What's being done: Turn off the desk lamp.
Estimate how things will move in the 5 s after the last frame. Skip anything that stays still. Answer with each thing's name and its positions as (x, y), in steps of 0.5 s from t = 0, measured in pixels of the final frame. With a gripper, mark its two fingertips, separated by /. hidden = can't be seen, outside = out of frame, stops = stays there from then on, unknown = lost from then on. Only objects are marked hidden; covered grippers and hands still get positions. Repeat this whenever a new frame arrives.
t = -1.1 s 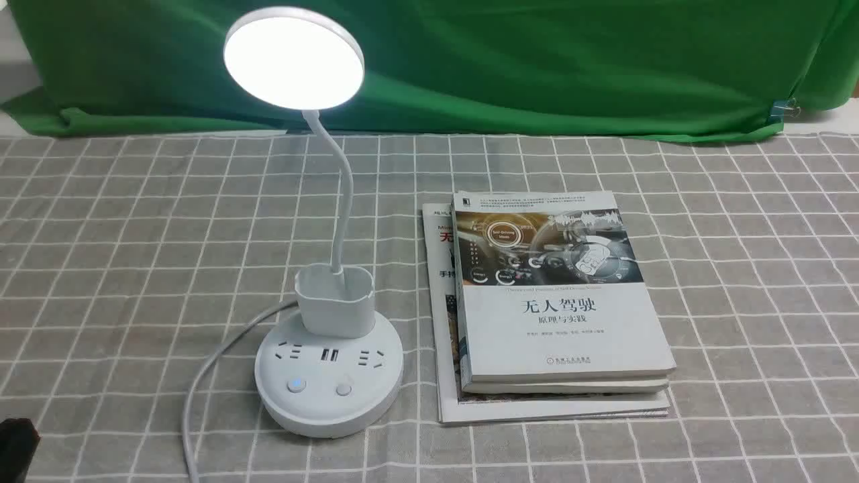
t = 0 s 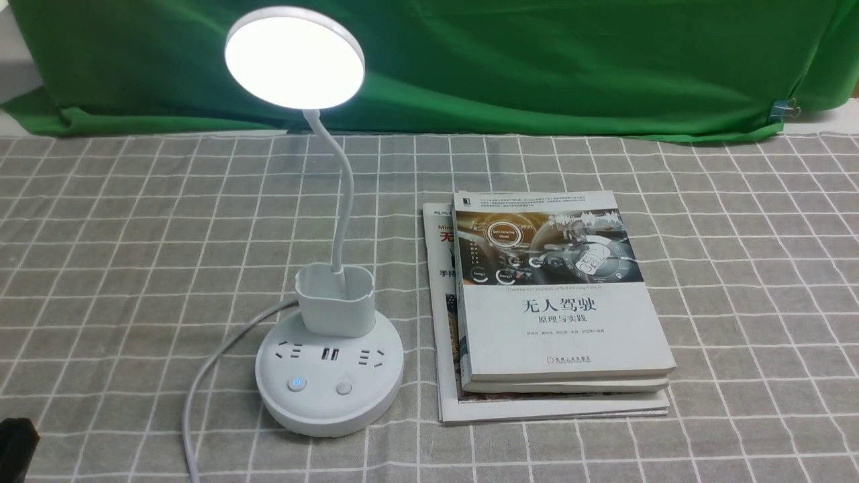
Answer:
robot's left gripper: (10, 437)/(10, 437) outside (41, 355)/(41, 355) (213, 382)/(213, 382) (338, 392)/(339, 392) (346, 375)/(346, 375) (345, 376)/(345, 376) (346, 387)/(346, 387) (346, 355)/(346, 355) (349, 384)/(349, 384) (333, 361)/(333, 361)

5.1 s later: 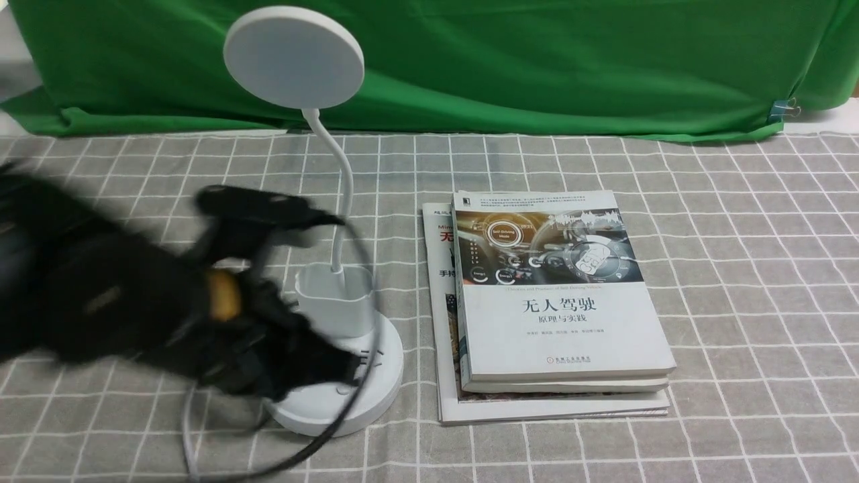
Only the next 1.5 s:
robot's left gripper: (308, 370)/(308, 370) (226, 400)/(226, 400) (214, 384)/(214, 384) outside

